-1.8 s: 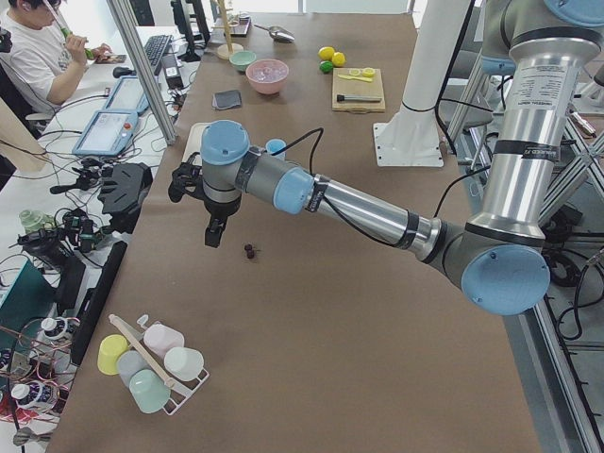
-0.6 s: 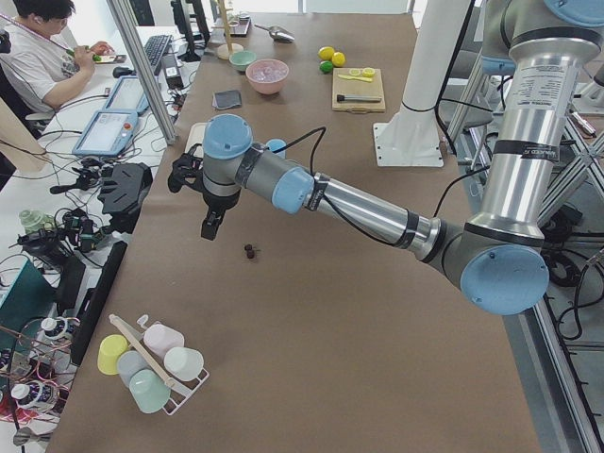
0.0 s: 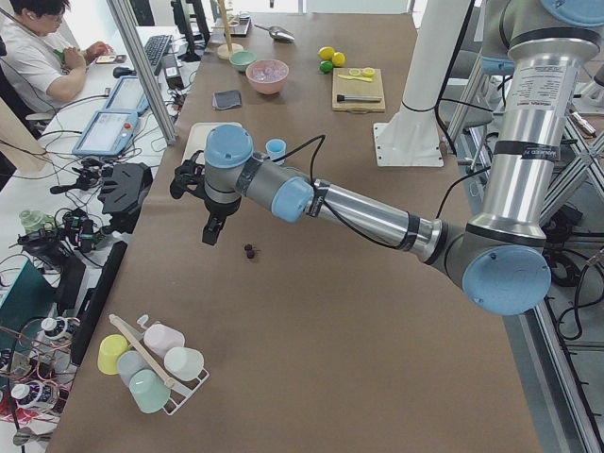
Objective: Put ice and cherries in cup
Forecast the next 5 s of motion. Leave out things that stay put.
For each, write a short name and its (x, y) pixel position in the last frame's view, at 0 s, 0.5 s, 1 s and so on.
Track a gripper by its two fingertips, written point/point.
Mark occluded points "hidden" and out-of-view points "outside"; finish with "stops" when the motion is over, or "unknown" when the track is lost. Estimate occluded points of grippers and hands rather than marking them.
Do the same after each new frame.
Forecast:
clear ice cube: (277, 76) (277, 76) (277, 76) (277, 76) (277, 76) (277, 76) (277, 76) (274, 77) (270, 78) (270, 92) (273, 113)
robot's left gripper: (212, 240)/(226, 211) (211, 238)/(225, 209) (208, 238)/(223, 210) (209, 242)/(223, 214) (210, 248)/(225, 219) (213, 254)/(228, 226) (213, 256)/(228, 227) (213, 256)/(228, 227) (214, 255)/(229, 226) (221, 244)/(236, 218) (222, 246)/(236, 220)
robot's right gripper: (272, 8)/(271, 2) (266, 41)/(266, 32) (271, 65)/(271, 57) (275, 76)/(276, 68) (278, 79)/(279, 71) (277, 79)/(278, 73) (277, 79)/(278, 75) (276, 75)/(276, 73) (270, 73)/(270, 71) (271, 94)/(271, 91) (267, 120)/(268, 117)

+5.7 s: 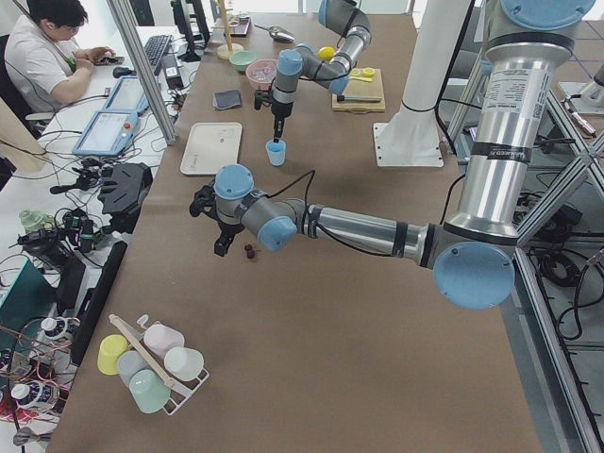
robot's right gripper: (274, 142)/(274, 138) (274, 145)/(274, 138) (257, 105)/(257, 92) (267, 76)/(262, 64) (269, 72)/(263, 60) (268, 79)/(261, 68) (269, 83)/(262, 72) (270, 84)/(263, 74) (268, 83)/(266, 80) (267, 82)/(265, 79) (266, 78)/(264, 75)

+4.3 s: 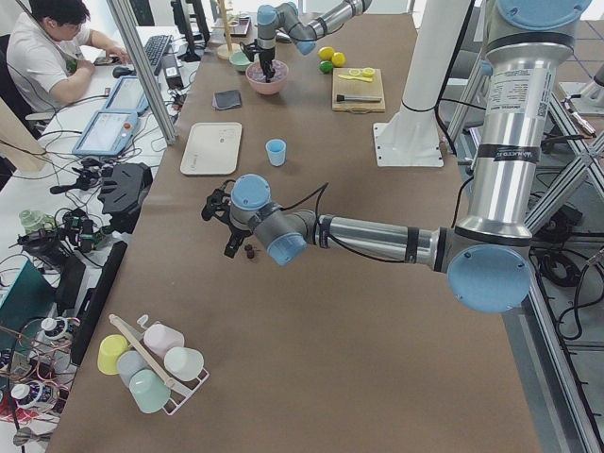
clear ice cube: (268, 78) (268, 83) (267, 89) (268, 98) (273, 125) hidden hidden hidden hidden hidden hidden
robot's left gripper: (232, 251)/(246, 226) (233, 252)/(247, 227) (234, 252)/(248, 227) (234, 254)/(248, 230) (234, 256)/(248, 231) (235, 256)/(248, 231) (235, 256)/(248, 231) (234, 257)/(248, 232) (236, 258)/(250, 234) stops
robot's right gripper: (268, 83)/(266, 79) (266, 80)/(264, 77) (265, 79)/(264, 76) (267, 99)/(266, 96) (271, 126)/(270, 122) (273, 140)/(272, 136) (275, 145)/(274, 140) (265, 127)/(266, 115) (254, 70)/(260, 62) (263, 54)/(268, 48) (267, 56)/(272, 49)

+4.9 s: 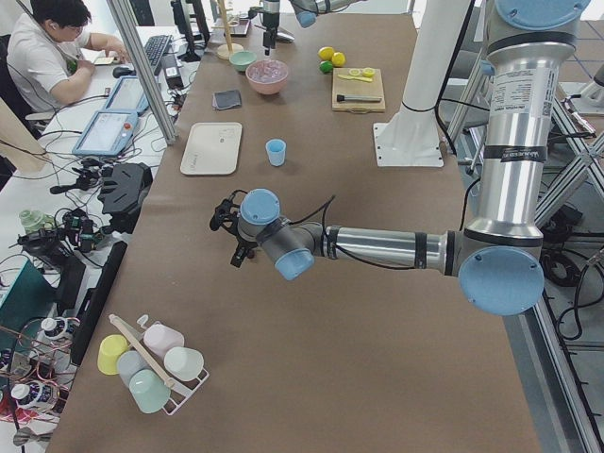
robot's right gripper: (267, 55)/(272, 49) (267, 57)/(272, 50) (267, 58)/(271, 51) (266, 61)/(269, 55) (265, 64)/(268, 59) (265, 63)/(267, 59) (265, 63)/(267, 59) (266, 63)/(267, 60) (266, 62)/(267, 60) (266, 62)/(267, 60) (265, 56)/(266, 55)

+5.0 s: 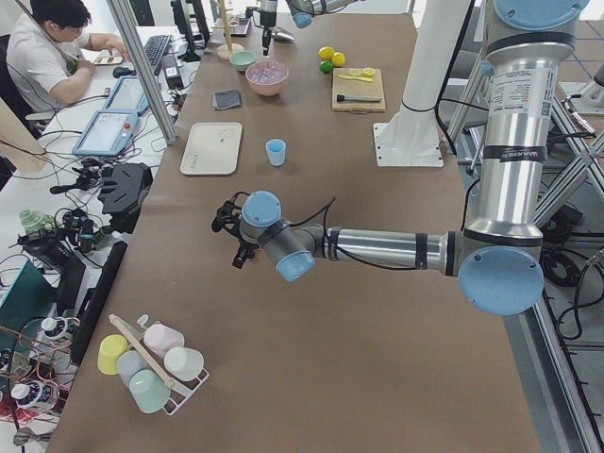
clear ice cube: (265, 57) (266, 69) (267, 81) (269, 98) (271, 114) (273, 131) (271, 138) hidden hidden hidden hidden
robot's right gripper: (265, 56)/(266, 55) (263, 54)/(264, 53) (267, 82)/(269, 79) (272, 119)/(274, 115) (271, 128)/(272, 125) (270, 132)/(272, 128) (270, 137)/(271, 134) (269, 142)/(271, 139) (267, 143)/(270, 134) (254, 98)/(259, 88) (256, 38)/(256, 30)

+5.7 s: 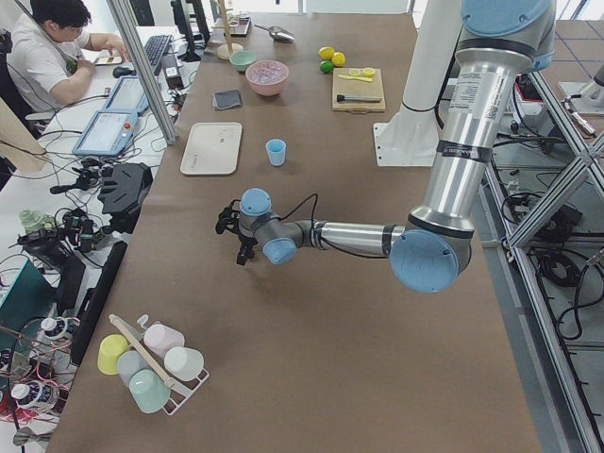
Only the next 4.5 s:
dark red cherries: (250, 251) (250, 251) (247, 235) (246, 209) (259, 157) (267, 134) (271, 135) hidden hidden hidden
robot's left gripper: (242, 262)/(252, 241) (245, 258)/(251, 243) (245, 249)/(247, 243) (239, 200)/(241, 195) (254, 138)/(255, 133) (264, 130)/(266, 125) (268, 132)/(270, 128) (269, 134)/(271, 130) (270, 136)/(272, 131) (263, 146)/(269, 129)

